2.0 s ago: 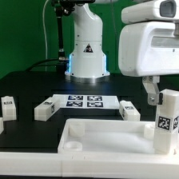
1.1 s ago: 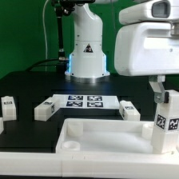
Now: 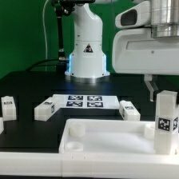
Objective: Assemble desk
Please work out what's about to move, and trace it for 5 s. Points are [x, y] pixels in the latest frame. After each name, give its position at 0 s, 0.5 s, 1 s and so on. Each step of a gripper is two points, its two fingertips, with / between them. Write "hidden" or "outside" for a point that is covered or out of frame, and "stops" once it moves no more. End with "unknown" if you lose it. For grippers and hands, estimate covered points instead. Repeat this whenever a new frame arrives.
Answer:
gripper: [161, 101]/[177, 103] [161, 101]/[177, 103] [150, 101]/outside [151, 104]/outside [154, 105]/outside [163, 104]/[176, 103] [162, 104]/[177, 103] [160, 103]/[177, 104] [160, 103]/[176, 105] [164, 102]/[177, 105] [154, 101]/outside

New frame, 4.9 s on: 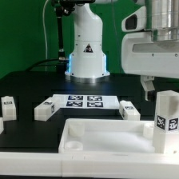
white desk leg: [166, 122] [166, 122] [166, 122] [167, 122] [167, 122] [167, 122] [160, 122] [146, 121] [150, 119] stops
white desk top: [121, 139] [121, 139] [121, 139] [121, 139] [121, 139] [120, 139] [114, 138] [106, 134] [106, 136] stops
gripper: [155, 101]/outside [152, 103]/outside [154, 104]/outside [155, 104]/outside [164, 104]/[177, 102] [162, 103]/outside [153, 103]/[171, 104] [139, 102]/[155, 105] [132, 100]/[166, 107] [137, 83]/[175, 86] [135, 84]/[173, 86]

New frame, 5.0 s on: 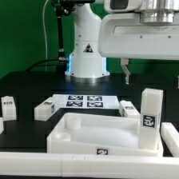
gripper: [135, 84]/[173, 86] [137, 87]/[173, 88] [131, 93]/[165, 94] [117, 92]/[149, 94] [116, 92]/[148, 93] [106, 97]/[135, 97] [105, 96]/[133, 96] [105, 96]/[132, 96] [102, 100]/[128, 101] [104, 102]/[129, 104] [106, 104]/[131, 106]

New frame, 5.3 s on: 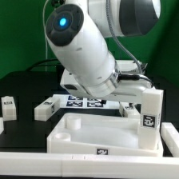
white desk leg: [129, 112] [129, 112] [129, 112] [129, 112] [129, 112] [127, 112] [123, 107] [121, 96] [119, 85] [118, 78] [119, 70]
gripper: [106, 103]/[131, 105] [110, 101]/[134, 103] [112, 101]/[136, 103] [118, 107]/[143, 109] [117, 110]/[142, 112] [122, 110]/[133, 112] [114, 107]/[125, 108] [112, 90]/[124, 91] [109, 87]/[122, 87] [112, 74]/[126, 73] [112, 64]/[127, 63]

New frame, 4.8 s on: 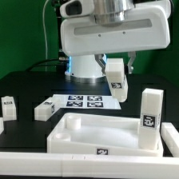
white desk leg: [117, 79] [109, 77] [92, 89] [75, 94] [60, 95] [61, 95] [62, 96] [62, 97] [59, 98] [60, 102] [63, 104]
gripper: [109, 73]/[124, 72] [113, 66]/[129, 64] [85, 83]/[101, 83] [75, 85]/[90, 86] [53, 86]/[68, 86] [51, 87]/[67, 88] [57, 85]/[73, 86] [56, 88]/[72, 89] [52, 90]/[68, 91] [54, 93]/[70, 94] [56, 94]/[72, 96]

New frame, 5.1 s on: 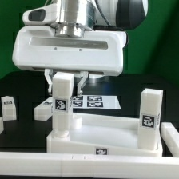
white desk leg: [150, 119] [147, 120] [145, 117] stops
white desk leg: [63, 104] [61, 108] [58, 109] [57, 110] stops
white desk top: [105, 136] [104, 136] [101, 135] stops
gripper: [56, 94]/[72, 96] [54, 99]/[70, 100] [53, 99]/[68, 101] [43, 98]/[76, 102] [39, 80]/[75, 83] [41, 81]/[77, 82] [43, 89]/[77, 88] [43, 91]/[78, 89] [39, 91]/[76, 92] [42, 94]/[68, 95] [46, 94]/[62, 95]

